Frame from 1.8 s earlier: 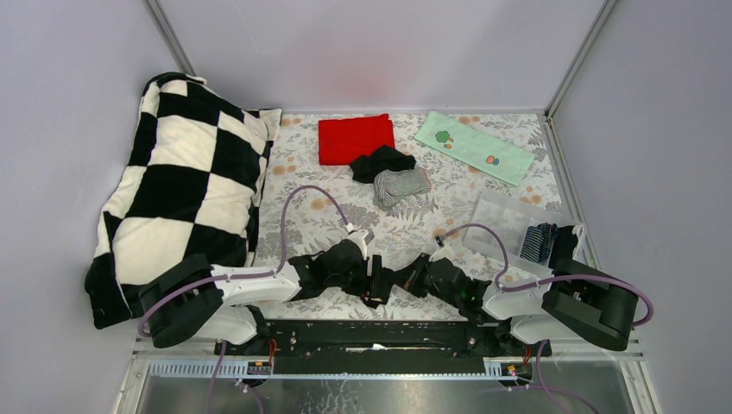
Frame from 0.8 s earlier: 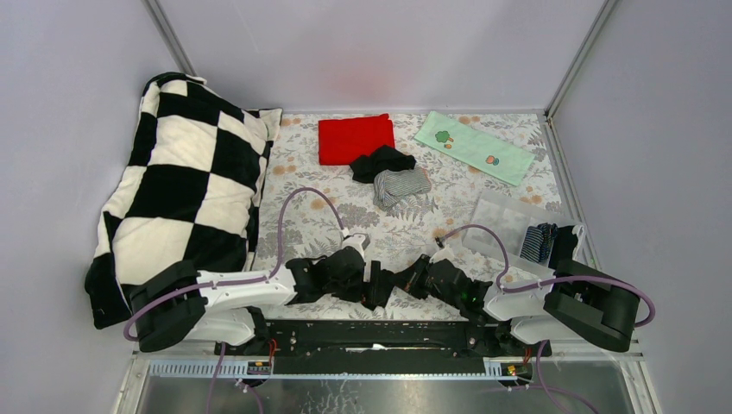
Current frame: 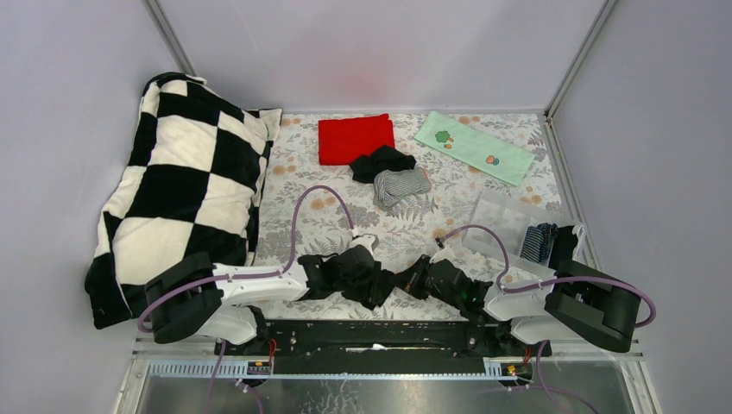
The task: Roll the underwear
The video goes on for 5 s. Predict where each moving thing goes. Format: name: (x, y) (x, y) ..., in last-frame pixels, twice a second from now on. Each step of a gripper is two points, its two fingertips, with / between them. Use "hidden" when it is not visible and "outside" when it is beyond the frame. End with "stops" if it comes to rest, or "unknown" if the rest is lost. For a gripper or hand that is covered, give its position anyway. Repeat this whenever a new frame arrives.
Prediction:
black rolled underwear: (379, 288) (380, 290) (378, 280) (369, 248) (368, 243) (368, 240) (367, 230) (372, 226) (399, 200) (441, 183) (506, 191)
robot's left gripper: (367, 294)/(381, 297) (373, 297)/(382, 300) (373, 293)/(380, 295) (369, 250)/(373, 255) (372, 251)/(374, 262) (371, 247)/(373, 260) (370, 233)/(374, 244) (369, 231)/(374, 242) (367, 220)/(383, 252) (380, 219)/(403, 238) (332, 215)/(358, 215)
robot's right gripper: (390, 279)/(390, 279) (391, 279)/(393, 280) (397, 267)/(412, 270) (394, 255)/(406, 237) (375, 265)/(382, 228) (365, 266)/(368, 224) (362, 256)/(367, 218) (365, 233)/(367, 222) (367, 206)/(371, 201) (432, 175)/(438, 174) (520, 177)/(527, 179)

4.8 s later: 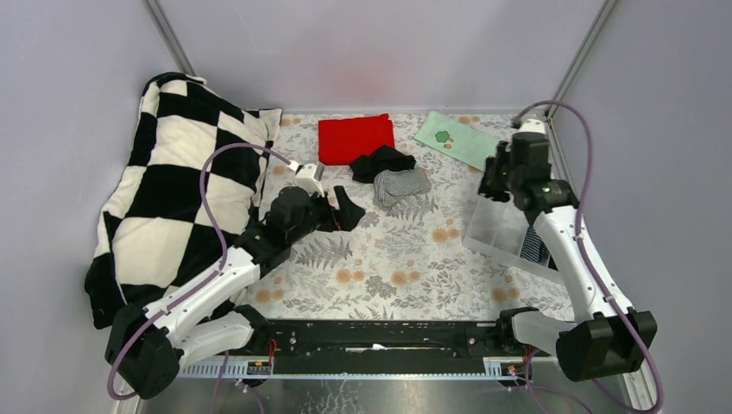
black rolled underwear: (493, 183) (533, 207) (525, 218) (517, 228) stops
robot's left gripper: (338, 209)/(364, 211) (327, 217)/(354, 218) (322, 217)/(349, 217) (320, 215)/(347, 215) (320, 215)/(347, 215) (320, 215)/(347, 215) (318, 216)/(345, 215) (307, 208)/(335, 206) (289, 217)/(319, 214) stops
robot's right gripper: (491, 172)/(499, 173) (534, 197)/(541, 199) (519, 216)/(526, 218) (516, 219)/(523, 221) (507, 223)/(522, 227) (506, 212)/(529, 218) (508, 177)/(536, 189) (476, 169)/(498, 180) (426, 185)/(443, 195) (413, 174)/(422, 182) (418, 166)/(418, 166)

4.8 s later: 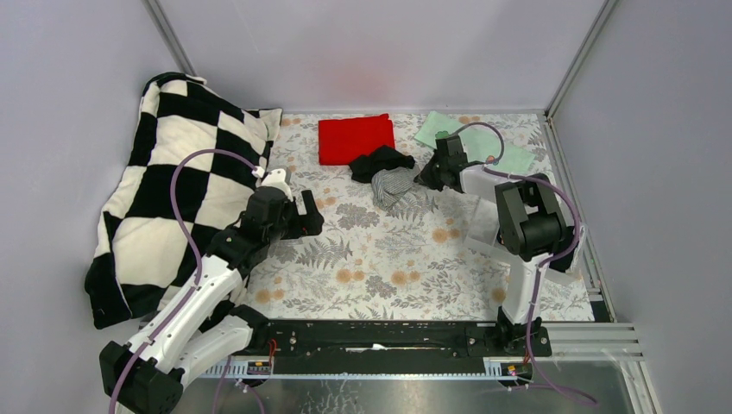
grey striped underwear: (396, 185) (389, 205) (382, 235) (390, 266) (390, 266) (390, 266) (391, 266) (389, 261) (356, 225) (369, 260) (369, 261)
robot's left gripper: (290, 220)/(321, 218) (290, 220)/(320, 217) (278, 216)/(309, 212) (277, 216)/(308, 211) (314, 235)/(340, 231) (343, 276)/(364, 279) (353, 285)/(372, 288) (355, 278)/(355, 278) (353, 245)/(353, 245) (356, 283)/(378, 291) (316, 250)/(341, 241)
robot's right gripper: (416, 180)/(416, 180) (428, 117)/(428, 117) (388, 185)/(388, 185) (430, 244)/(448, 242) (414, 235)/(434, 235) (400, 238)/(418, 240) (393, 235)/(408, 236) (397, 230)/(397, 230) (384, 189)/(384, 189) (426, 242)/(441, 243) (401, 228)/(417, 231)

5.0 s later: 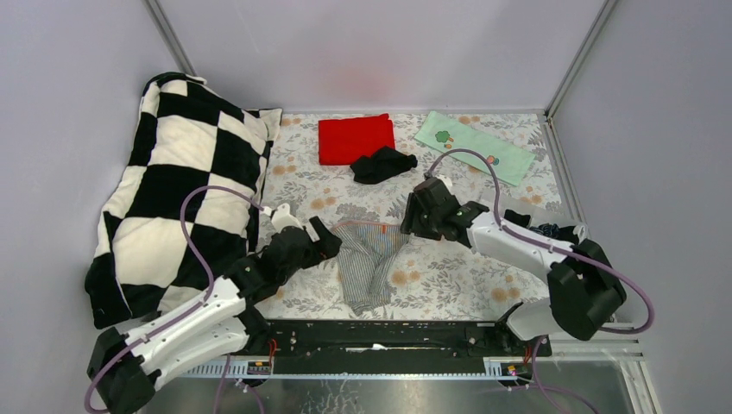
grey striped underwear: (369, 261) (369, 261) (370, 261) (372, 259) (379, 243) (386, 222) (382, 237) (382, 254) (383, 267) stops
robot's left gripper: (315, 249)/(340, 240) (313, 252)/(334, 243) (315, 248)/(332, 239) (331, 236)/(334, 235) (326, 209)/(326, 209) (315, 200)/(315, 200) (314, 197)/(314, 197) (319, 222)/(319, 222) (331, 209)/(341, 207) (321, 188)/(343, 183) (358, 244)/(382, 246)
robot's right gripper: (401, 228)/(418, 231) (402, 233)/(415, 237) (406, 229)/(406, 229) (412, 229)/(412, 229) (426, 207)/(426, 207) (440, 202)/(440, 202) (436, 218)/(436, 218) (442, 234)/(442, 234) (433, 223)/(439, 224) (435, 193)/(450, 195) (427, 222)/(442, 224)

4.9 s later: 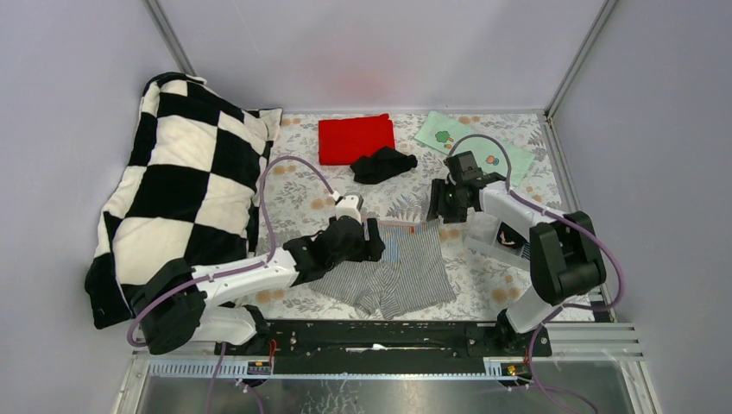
robot's left gripper: (359, 242)/(382, 244) (385, 254)/(410, 258) (434, 275)/(457, 282) (441, 287)/(457, 293) (441, 287)/(457, 294) (448, 287)/(462, 293) (449, 288)/(453, 290) (437, 290)/(437, 290) (441, 290)/(441, 290) (424, 284)/(424, 284) (378, 268)/(378, 268)
robot's right gripper: (428, 218)/(443, 221) (433, 221)/(435, 222) (438, 217)/(441, 218) (438, 217)/(440, 218) (439, 219)/(440, 219) (439, 220)/(440, 220) (439, 220)/(441, 220) (442, 219)/(442, 219) (458, 214)/(458, 214) (452, 213)/(452, 213) (410, 202)/(410, 202)

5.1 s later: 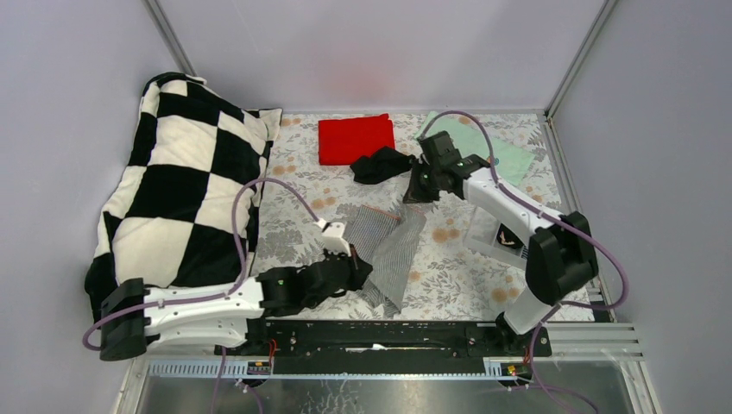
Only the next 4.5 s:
robot's left gripper: (371, 266)/(371, 266) (340, 263)/(340, 263) (329, 265)/(329, 265) (329, 266)/(329, 266) (391, 267)/(391, 267) (435, 294)/(435, 294) (429, 290)/(429, 290) (384, 273)/(384, 273) (350, 271)/(350, 271) (334, 266)/(334, 266)
robot's right gripper: (405, 201)/(405, 201) (377, 196)/(377, 196) (373, 203)/(373, 203) (373, 201)/(373, 201) (405, 192)/(405, 192) (442, 216)/(442, 216) (439, 219)/(439, 219) (407, 206)/(407, 206) (389, 205)/(389, 205) (375, 203)/(375, 203)

